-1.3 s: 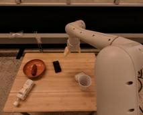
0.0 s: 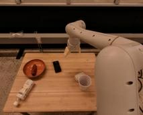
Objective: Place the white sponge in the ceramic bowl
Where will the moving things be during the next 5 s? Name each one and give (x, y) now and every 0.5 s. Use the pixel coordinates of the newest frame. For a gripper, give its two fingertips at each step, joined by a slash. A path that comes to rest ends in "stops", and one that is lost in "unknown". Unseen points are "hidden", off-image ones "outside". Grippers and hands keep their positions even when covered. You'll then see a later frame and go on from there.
white sponge: (80, 77) (80, 77) (80, 77) (80, 77) (80, 77) (80, 77) (80, 77) (80, 77) (80, 77) (80, 76) (77, 74)
robot's right gripper: (65, 56)/(78, 52) (65, 56)/(78, 52) (65, 56)/(78, 52) (65, 56)/(78, 52) (65, 56)/(78, 52) (66, 62)/(79, 58) (72, 68)/(85, 66) (73, 71)/(86, 69) (74, 73)/(87, 72) (76, 74)/(86, 74) (80, 73)/(83, 73)

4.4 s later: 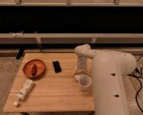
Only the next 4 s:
white sponge: (80, 77) (78, 75) (76, 73) (71, 68) (63, 63) (53, 61) (43, 60) (37, 60) (34, 60)
robot's right gripper: (75, 74)/(87, 74) (80, 73)/(84, 73) (78, 69)/(79, 69) (72, 64)/(73, 64) (63, 57)/(64, 57) (53, 55)/(53, 55) (42, 56)/(42, 56) (31, 58)/(37, 55) (28, 59)/(38, 54)

